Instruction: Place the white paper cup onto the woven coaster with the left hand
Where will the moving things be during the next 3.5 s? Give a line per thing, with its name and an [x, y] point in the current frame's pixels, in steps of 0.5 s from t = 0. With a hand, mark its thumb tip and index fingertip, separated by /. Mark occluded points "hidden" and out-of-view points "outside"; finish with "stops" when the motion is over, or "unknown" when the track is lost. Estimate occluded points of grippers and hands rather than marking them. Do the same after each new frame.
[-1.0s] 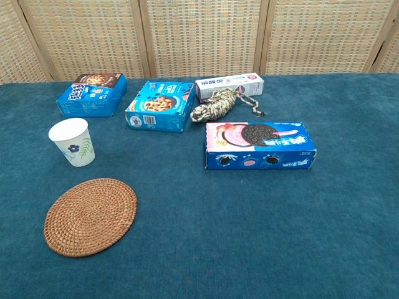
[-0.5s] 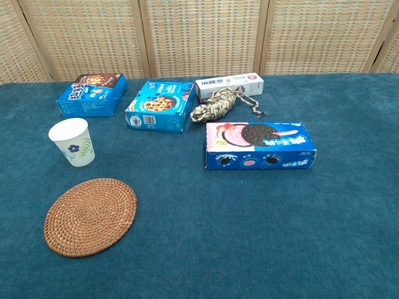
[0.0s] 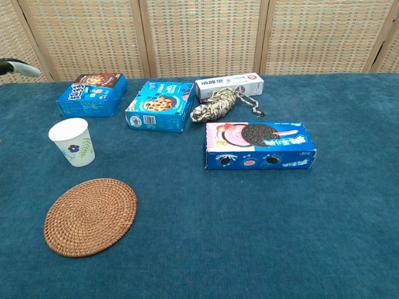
white paper cup with flower print: [73, 142] [74, 143] [77, 144] [69, 122] [69, 168] [83, 189] [86, 193] [87, 190]
left robot hand: [0, 142]/[41, 74] [50, 151]/[84, 101] [75, 150]/[95, 117] [68, 130]/[85, 97] [62, 178]/[98, 139] [76, 201]/[115, 161] [75, 208]/[121, 162] [69, 210]/[131, 144]

